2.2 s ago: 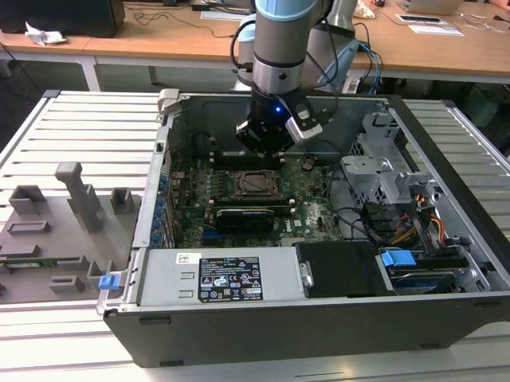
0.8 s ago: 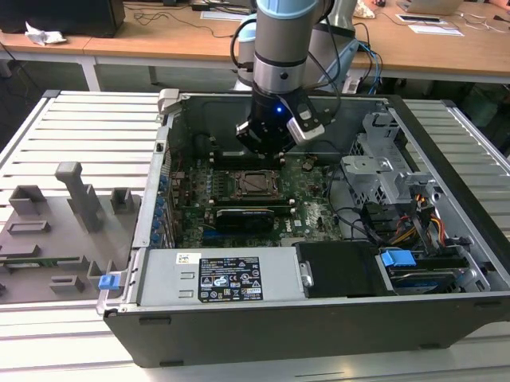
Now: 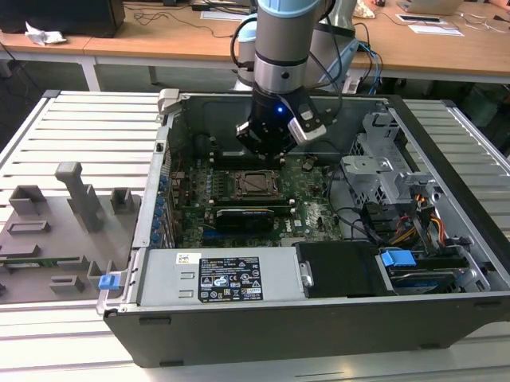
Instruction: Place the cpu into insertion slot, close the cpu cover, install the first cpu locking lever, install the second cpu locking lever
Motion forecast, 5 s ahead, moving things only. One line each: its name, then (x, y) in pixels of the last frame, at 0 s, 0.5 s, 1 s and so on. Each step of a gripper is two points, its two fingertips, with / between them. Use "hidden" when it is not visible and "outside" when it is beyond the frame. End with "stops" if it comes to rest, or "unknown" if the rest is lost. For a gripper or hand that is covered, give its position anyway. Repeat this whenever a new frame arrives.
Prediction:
gripper: (268, 168)/(268, 168) (268, 169)/(268, 169) (269, 173)/(268, 173) (269, 176)/(269, 176) (269, 175)/(268, 175) (269, 180)/(269, 180) (269, 182)/(269, 182) (270, 183)/(269, 183) stops

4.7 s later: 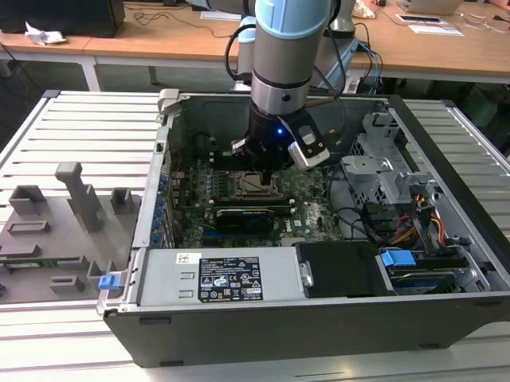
metal CPU locking lever: (269, 189) (267, 189) (265, 190) (264, 190) (263, 191) (262, 191) (261, 191) stops
gripper: (266, 184)/(265, 184) (265, 185)/(265, 185) (261, 188)/(261, 188) (257, 189)/(256, 189) (255, 191)/(255, 191) (255, 193)/(254, 193) (255, 193)/(254, 193) (254, 194)/(254, 194) (254, 194)/(254, 194) (250, 194)/(250, 194) (247, 195)/(247, 195)

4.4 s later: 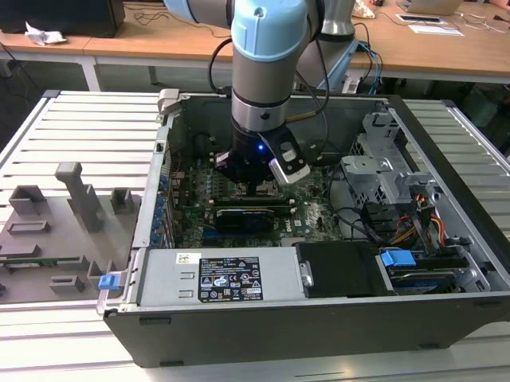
gripper: (251, 194)/(251, 194) (247, 195)/(247, 195) (244, 194)/(244, 195) (242, 194)/(242, 195) (242, 195)/(241, 195) (241, 197)/(241, 197) (239, 198)/(239, 198) (236, 198)/(235, 198) stops

